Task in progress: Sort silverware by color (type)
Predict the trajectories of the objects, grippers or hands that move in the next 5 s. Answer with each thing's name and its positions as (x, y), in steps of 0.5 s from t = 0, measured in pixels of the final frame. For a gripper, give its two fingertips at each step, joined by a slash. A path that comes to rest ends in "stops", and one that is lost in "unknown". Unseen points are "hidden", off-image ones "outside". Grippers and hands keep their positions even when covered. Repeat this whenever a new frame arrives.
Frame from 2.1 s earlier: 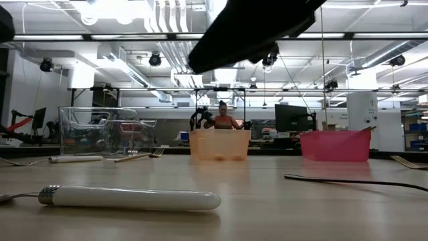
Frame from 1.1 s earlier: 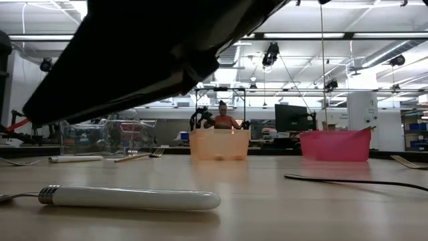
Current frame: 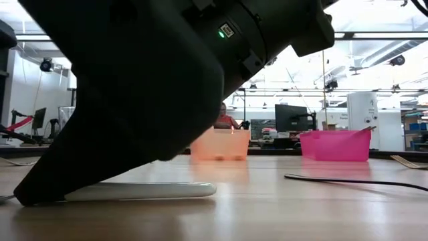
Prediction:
white-handled silver fork: (97, 191) (146, 181) (181, 177) (181, 177) (181, 177) (181, 177) (183, 176) (182, 167) (181, 165) (194, 159) (205, 117)
robot's left gripper: outside outside outside (150, 23)/(148, 19) (120, 124)/(114, 123) (101, 144)/(95, 144) (94, 154)/(88, 155) (88, 166)/(82, 168) (89, 167)/(84, 168) (116, 97)/(111, 96) outside
robot's right gripper: outside/(61, 239) (128, 168)/(128, 168) (184, 119)/(184, 119) (224, 84)/(224, 85) (217, 108)/(215, 109) (175, 150)/(171, 145) (186, 179)/(180, 171) outside/(179, 232) outside (168, 173)/(168, 173) (184, 107)/(185, 109)

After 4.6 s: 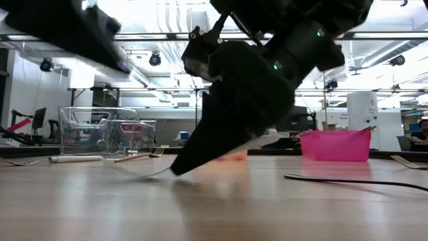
white-handled silver fork: (197, 158) (207, 106) (219, 95) (224, 95) (220, 91) (215, 105) (216, 119) (217, 124) stops
robot's left gripper: (128, 68)/(125, 66) outside (149, 36)/(150, 38) (145, 46)/(146, 48) stops
robot's right gripper: (174, 164)/(175, 164) (188, 100)/(189, 101) (201, 102)/(203, 103) (213, 102)/(215, 102) (212, 89)/(214, 90) (203, 101)/(205, 101) (210, 122)/(212, 122) (212, 128)/(214, 129) (211, 123)/(214, 123) stops

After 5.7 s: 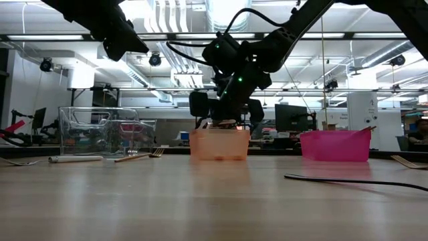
white-handled silver fork: (218, 124) (218, 124) (218, 124) (218, 124) (219, 133) (219, 146) stops
robot's left gripper: (145, 47)/(146, 49) (145, 47)/(146, 49) (145, 47)/(146, 49) (145, 47)/(146, 49) (145, 47)/(146, 49) (145, 47)/(146, 49) (145, 46)/(147, 48) (152, 30)/(154, 31) (172, 17)/(174, 15) (163, 22)/(164, 15) outside
robot's right gripper: (214, 124)/(217, 124) (214, 124)/(217, 125) (214, 124)/(217, 125) (214, 125)/(217, 125) (213, 125)/(218, 125) (212, 125)/(219, 125) (213, 115)/(216, 115) (255, 91)/(255, 91) (280, 71)/(280, 71) (292, 81)/(291, 81) (290, 80)/(290, 80)

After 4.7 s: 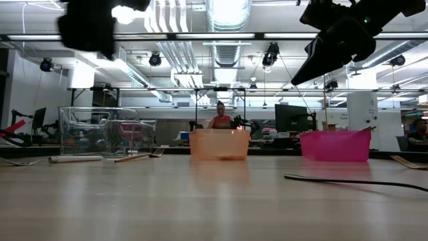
black fork: hidden hidden hidden hidden hidden hidden hidden (55, 94) (115, 78) (214, 33) (245, 9)
robot's left gripper: (111, 55)/(112, 50) outside outside outside outside outside outside (10, 114)/(10, 114) (174, 76)/(174, 76) outside outside
robot's right gripper: (293, 83)/(293, 83) (289, 78)/(289, 78) (286, 74)/(286, 75) (285, 73)/(285, 73) (285, 73)/(285, 73) (285, 73)/(284, 73) (285, 73)/(284, 73) (284, 85)/(284, 85) (284, 86)/(284, 86) (274, 41)/(274, 41) outside

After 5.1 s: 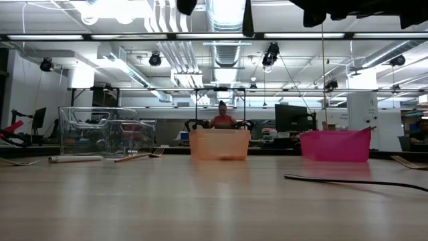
black fork: (248, 5) (248, 14) (250, 18) (257, 13) (263, 10) (264, 6) (265, 4) (265, 4) (265, 3) (265, 6) (264, 10)
robot's right gripper: outside (283, 11)/(282, 11) (283, 5)/(280, 10) (278, 2)/(269, 14) (270, 4)/(263, 14) (268, 6)/(264, 12) (267, 9)/(263, 14) (264, 13)/(264, 13) (262, 7)/(262, 8) (262, 25)/(262, 25) (263, 29)/(263, 29)

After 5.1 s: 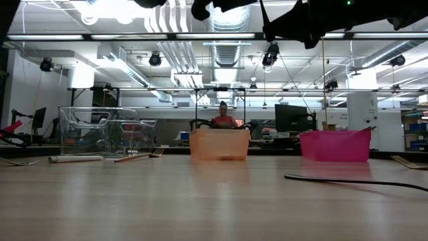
black fork: (264, 11) (263, 11) (265, 12) (262, 13) (243, 12) (202, 12) (167, 48) (137, 81) (129, 102) (123, 118) (119, 126)
robot's left gripper: outside outside outside outside outside outside (210, 15)/(210, 15) (140, 82)/(140, 82) (134, 107)/(134, 107) (131, 119)/(131, 119) (121, 128)/(121, 128)
robot's right gripper: (263, 30)/(263, 30) (263, 31)/(263, 31) (263, 31)/(263, 31) (263, 32)/(264, 33) (264, 37)/(267, 41) (265, 41)/(268, 44) (264, 41)/(268, 44) (265, 56)/(269, 57) (267, 64)/(270, 64) stops

